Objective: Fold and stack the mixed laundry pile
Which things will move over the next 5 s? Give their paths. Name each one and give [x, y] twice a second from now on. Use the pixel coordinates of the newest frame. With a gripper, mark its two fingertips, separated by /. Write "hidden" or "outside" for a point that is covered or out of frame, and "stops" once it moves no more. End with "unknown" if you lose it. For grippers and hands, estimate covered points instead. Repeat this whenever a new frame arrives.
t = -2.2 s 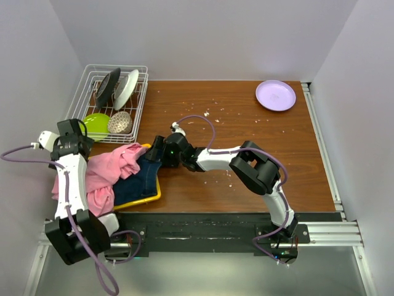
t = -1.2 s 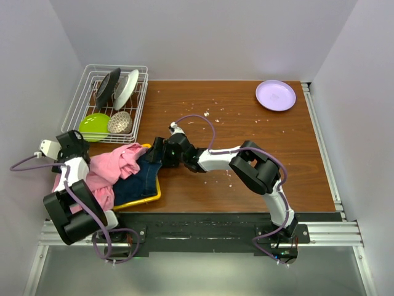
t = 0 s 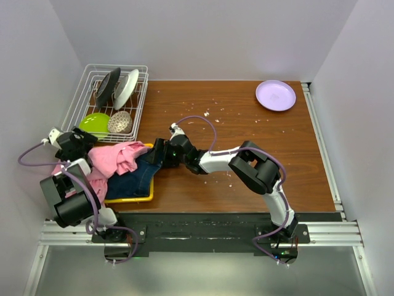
pink t-shirt: [100, 170] [100, 170] [99, 170] [99, 170] [96, 171] [94, 171] [96, 170] [98, 169] [104, 158] [128, 89] [196, 100]
robot's left gripper: [80, 152]/[91, 136] [80, 148]/[92, 132] [70, 141]/[81, 123] [81, 122]/[95, 106] [127, 105]/[145, 96] [176, 127]/[196, 127] [119, 140]/[138, 126] [111, 160]/[121, 149] [103, 124]/[103, 124] [115, 21]/[115, 21] [199, 56]/[199, 56]
robot's right gripper: [146, 159]/[161, 161] [146, 160]/[161, 161] [146, 160]/[161, 161] [147, 161]/[163, 161] [164, 144]/[181, 147] [202, 135]/[221, 139] [207, 139]/[227, 142] [206, 142]/[225, 145] [206, 142]/[226, 144] [214, 118]/[236, 122] [233, 110]/[256, 116]

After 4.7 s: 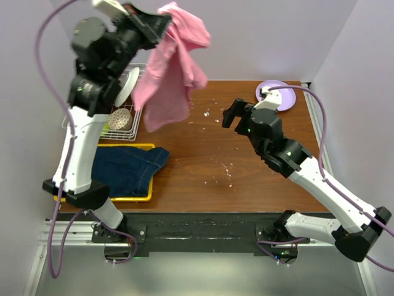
pink t-shirt: [173, 68] [218, 130] [213, 133] [219, 130] [219, 127] [217, 123] [221, 122] [219, 121] [218, 120] [218, 118] [219, 113]
robot's left gripper: [169, 15]/[169, 15] [193, 89]/[211, 85] [162, 128]/[180, 125] [160, 138]/[177, 135] [160, 139]/[176, 135] [174, 139]/[185, 137] [203, 141]/[213, 140] [229, 151]/[238, 150] [235, 152]/[243, 151] [245, 146]/[245, 146] [216, 127]/[216, 127]
robot's right gripper: [225, 111]/[247, 116] [227, 117]/[250, 122] [213, 139]/[234, 139] [201, 157]/[216, 155] [205, 156]/[207, 155] [206, 96]/[206, 96] [219, 75]/[219, 75] [219, 74]/[219, 74] [219, 76]/[219, 76] [222, 74]/[222, 74] [238, 57]/[238, 57]

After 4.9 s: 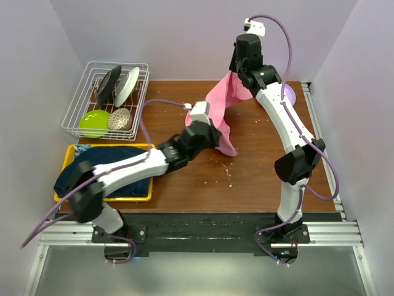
pink t-shirt: [220, 112] [204, 120] [201, 99] [206, 74] [218, 91] [213, 122] [212, 88] [222, 70] [218, 92] [218, 60] [213, 86]
robot's left gripper: [220, 133]/[220, 133] [182, 111]/[182, 111] [161, 87]/[161, 87] [164, 33]/[164, 33] [156, 58]/[156, 58] [157, 133]/[157, 133] [153, 39]/[153, 39] [134, 25]/[134, 25] [153, 33]/[153, 33] [151, 3]/[151, 3] [162, 88]/[162, 88]
robot's right gripper: [237, 60]/[237, 60] [250, 36]/[250, 36] [260, 12]/[260, 12] [275, 9]/[275, 9] [300, 45]/[300, 45] [258, 161]/[258, 161] [290, 45]/[290, 45] [342, 23]/[342, 23] [312, 16]/[312, 16] outside [285, 98]/[285, 98]

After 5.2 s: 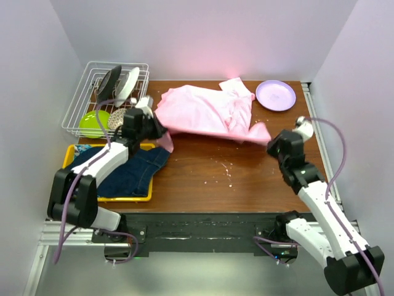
pink t-shirt: [211, 113] [208, 126] [207, 126] [207, 126] [207, 126] [207, 126] [208, 126] [215, 128] [220, 129] stops
robot's left gripper: [166, 128]/[166, 128] [153, 130]/[164, 125] [158, 122]/[168, 118] [160, 122]/[169, 118] [162, 110]/[170, 106] [163, 112]/[171, 109] [164, 113]/[171, 110] [166, 113]/[172, 110] [167, 101]/[174, 99] [164, 97]/[171, 95] [161, 90]/[168, 89]
robot's right gripper: [270, 141]/[274, 143] [256, 123]/[271, 131] [224, 117]/[238, 117] [226, 122]/[241, 120] [228, 116]/[241, 116] [229, 118]/[236, 118] [246, 130]/[246, 130] [275, 147]/[275, 147] [292, 145]/[292, 146] [270, 127]/[283, 133] [234, 124]/[248, 127]

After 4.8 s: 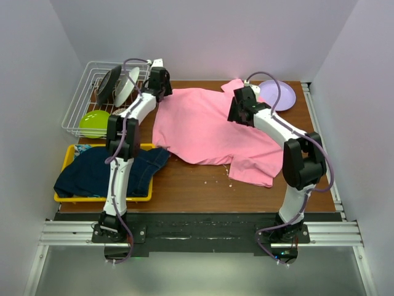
yellow plastic bin: [105, 173] [105, 173] [105, 173] [105, 173] [105, 173] [105, 173] [104, 173] [103, 177] stops
dark blue jeans: [110, 172] [110, 172] [110, 172] [110, 172] [110, 172] [110, 172] [110, 173] [109, 177] [107, 181] stops
robot's left gripper: [161, 90]/[168, 89] [164, 96]/[170, 95] [168, 83]/[168, 83] [162, 77]/[164, 76] [156, 76]/[165, 73] [160, 114]/[170, 109] [151, 141]/[160, 134] [143, 148]/[152, 140] [141, 152]/[150, 145] [148, 151]/[155, 147] [157, 151]/[164, 147]
robot's right gripper: [234, 118]/[248, 121] [231, 125]/[245, 128] [231, 127]/[245, 130] [226, 125]/[239, 127] [222, 117]/[236, 119] [217, 124]/[231, 126] [217, 128]/[231, 130] [203, 132]/[217, 131] [167, 150]/[179, 144] [172, 140]/[175, 139] [183, 134]/[184, 134]

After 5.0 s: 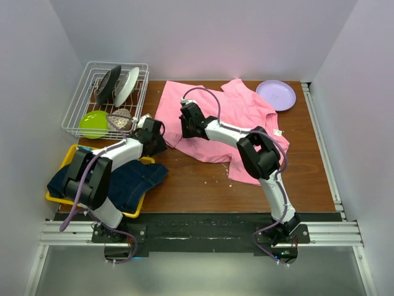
robot's left gripper: [158, 151]/[165, 147] [167, 146]/[173, 143] [169, 148]/[174, 145] [170, 145]/[170, 145] [154, 141]/[154, 141] [149, 142]/[149, 142] [150, 140]/[150, 140] [150, 140]/[150, 140] [148, 140]/[148, 140] [138, 141]/[138, 141] [134, 139]/[134, 139]
robot's right gripper: [183, 134]/[184, 134] [182, 134]/[183, 134] [182, 135]/[183, 135] [180, 135]/[185, 134] [195, 127]/[208, 126] [254, 171]/[263, 175] [266, 182]/[275, 189] [267, 180]/[274, 187] [269, 179]/[269, 179] [277, 161]/[277, 161] [272, 158]/[272, 158]

